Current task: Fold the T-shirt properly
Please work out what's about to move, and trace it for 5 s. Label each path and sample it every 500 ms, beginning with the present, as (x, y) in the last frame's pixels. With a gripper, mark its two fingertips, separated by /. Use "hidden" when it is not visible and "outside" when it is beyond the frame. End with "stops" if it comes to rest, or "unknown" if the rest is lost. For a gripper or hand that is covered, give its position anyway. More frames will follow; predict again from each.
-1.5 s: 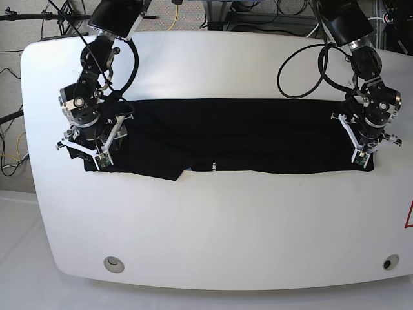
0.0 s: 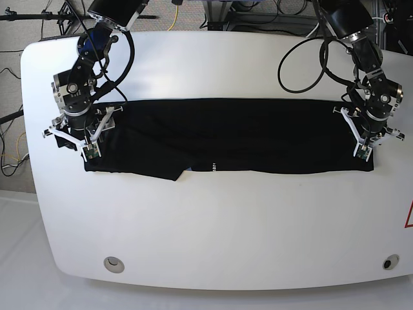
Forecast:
robot's left gripper: (362, 150)/(358, 148) (367, 156)/(363, 154) (377, 154)/(367, 151) (387, 148)/(378, 145) (376, 149)/(368, 145) (388, 149)/(368, 143) (391, 150)/(367, 143) (393, 151)/(371, 148) (399, 164)/(380, 167) (373, 152)/(355, 155) (368, 158)/(350, 160)
robot's right gripper: (100, 141)/(78, 148) (98, 144)/(76, 150) (102, 151)/(79, 157) (116, 161)/(92, 168) (117, 159)/(93, 164) (119, 152)/(96, 159) (122, 143)/(99, 150) (127, 144)/(104, 152) stops

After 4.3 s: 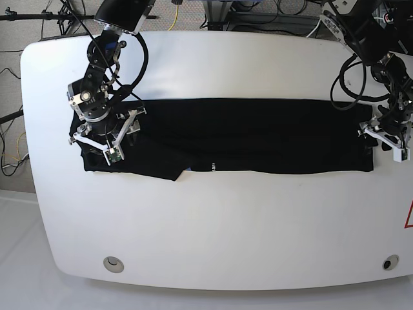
robot's left gripper: (383, 154)/(365, 157) (367, 156)/(349, 159) (380, 164)/(361, 167) (385, 167)/(364, 168) (378, 170)/(378, 170) (373, 166)/(371, 166) (370, 158)/(349, 158) (368, 153)/(356, 154) (381, 156)/(368, 156) (372, 159)/(359, 159) (369, 165)/(359, 165)

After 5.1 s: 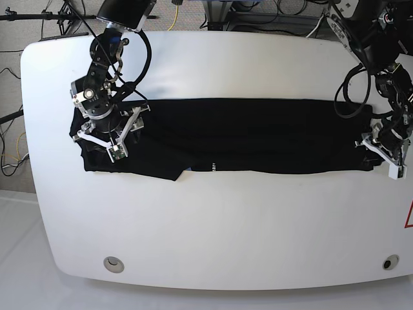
robot's left gripper: (372, 169)/(361, 169) (382, 165)/(372, 167) (397, 173)/(379, 174) (397, 180)/(382, 180) (395, 177)/(381, 177) (388, 168)/(373, 170) (382, 162)/(367, 165) (372, 154)/(358, 157) (370, 148)/(356, 151) (369, 151)/(354, 154) (366, 150)/(358, 152)
robot's right gripper: (134, 143)/(111, 151) (134, 143)/(111, 151) (135, 144)/(112, 152) (136, 144)/(113, 153) (137, 145)/(114, 153) (138, 145)/(114, 153) (139, 145)/(115, 153) (140, 146)/(116, 154) stops

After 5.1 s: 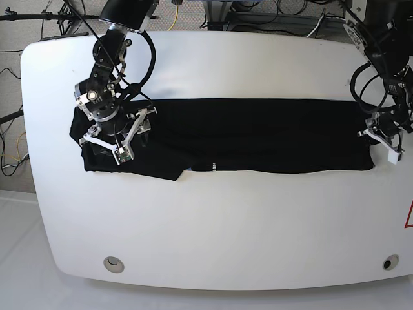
black T-shirt: (218, 137) (230, 136) (257, 139) (253, 141) (240, 140) (230, 140) (222, 139) (216, 139) stops
robot's left gripper: (364, 149)/(360, 150) (374, 149)/(373, 149) (399, 162)/(397, 162) (382, 175)/(379, 175) (341, 180)/(338, 179) (303, 173)/(300, 172) (269, 160)/(267, 159) (252, 162)/(250, 161) (249, 163)/(247, 162) (254, 170)/(236, 156) (248, 181)/(231, 169)

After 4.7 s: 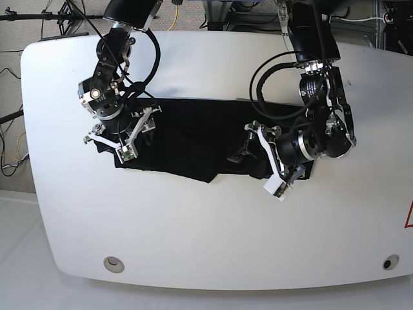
robot's left gripper: (250, 176)/(231, 161) (246, 171)/(228, 160) (251, 158)/(229, 142) (275, 157)/(249, 138) (258, 168)/(239, 150) (257, 144)/(245, 134) (268, 148)/(256, 140) (269, 149)/(256, 141) (270, 144)/(255, 136) stops
robot's right gripper: (147, 145)/(123, 153) (139, 143)/(115, 150) (139, 147)/(111, 155) (128, 146)/(100, 153) (124, 150)/(100, 156) (101, 146)/(77, 147) (111, 145)/(86, 142) (123, 143)/(101, 138) (116, 145)/(95, 142) (115, 164)/(91, 161) (142, 158)/(119, 156)

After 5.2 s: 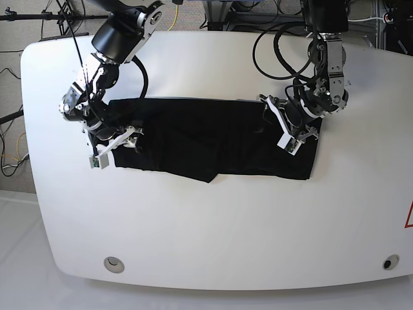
black T-shirt: (213, 138) (214, 138) (219, 137) (212, 136) (204, 136) (197, 136) (196, 136) (198, 136) stops
robot's left gripper: (270, 145)/(256, 136) (272, 145)/(257, 136) (273, 143)/(258, 134) (272, 141)/(258, 132) (273, 140)/(259, 131) (272, 139)/(258, 130) stops
robot's right gripper: (145, 150)/(122, 149) (148, 152)/(127, 149) (152, 149)/(132, 146) (138, 143)/(121, 139) (132, 142)/(116, 138) (119, 141)/(102, 136) (120, 141)/(104, 136) (131, 139)/(113, 136) (131, 139)/(114, 135) (130, 138)/(114, 134) (131, 137)/(120, 134)

